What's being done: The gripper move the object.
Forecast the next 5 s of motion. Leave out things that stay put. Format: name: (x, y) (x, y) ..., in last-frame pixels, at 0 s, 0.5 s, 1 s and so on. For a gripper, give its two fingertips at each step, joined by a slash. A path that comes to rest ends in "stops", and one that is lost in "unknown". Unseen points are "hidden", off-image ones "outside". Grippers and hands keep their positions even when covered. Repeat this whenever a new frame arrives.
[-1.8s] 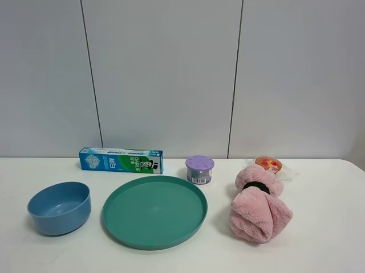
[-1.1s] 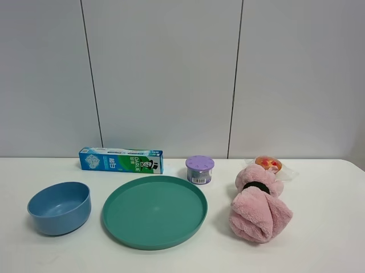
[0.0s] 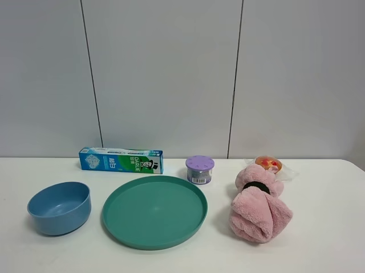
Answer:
blue and green toothpaste box: (121, 160) (121, 160) (121, 160) (121, 160) (121, 160) (121, 160) (121, 160) (121, 160) (121, 160) (119, 163) (121, 137)
black robot gripper: outside outside (142, 131)/(140, 129) (148, 143)/(145, 140) (138, 157)/(138, 148) (129, 168)/(132, 156) (123, 171)/(128, 160) (122, 171)/(127, 162) (126, 173)/(128, 163) (126, 173)/(127, 166) (132, 147)/(132, 141)

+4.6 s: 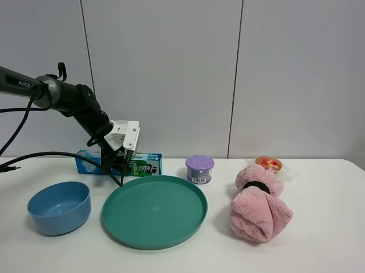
blue and green toothpaste box: (119, 164) (122, 134) (125, 104) (138, 93) (178, 134) (217, 175) (245, 210) (258, 232) (263, 239) stops
black robot gripper: (126, 173)/(127, 166) (132, 143)/(133, 137) (139, 114)/(139, 109) (154, 105)/(155, 100) (194, 149)/(195, 140) (234, 192)/(236, 181) (270, 233)/(269, 217) (287, 261)/(283, 240) (284, 271)/(282, 246) (277, 271)/(279, 243) (279, 245)/(280, 223)

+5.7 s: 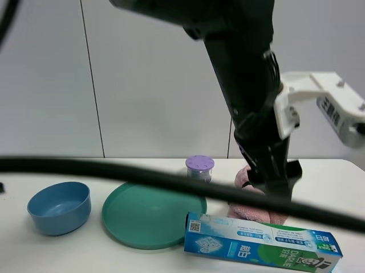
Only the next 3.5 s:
black robot gripper: (281, 210)/(282, 196) (179, 77)/(162, 66) outside outside outside outside outside outside

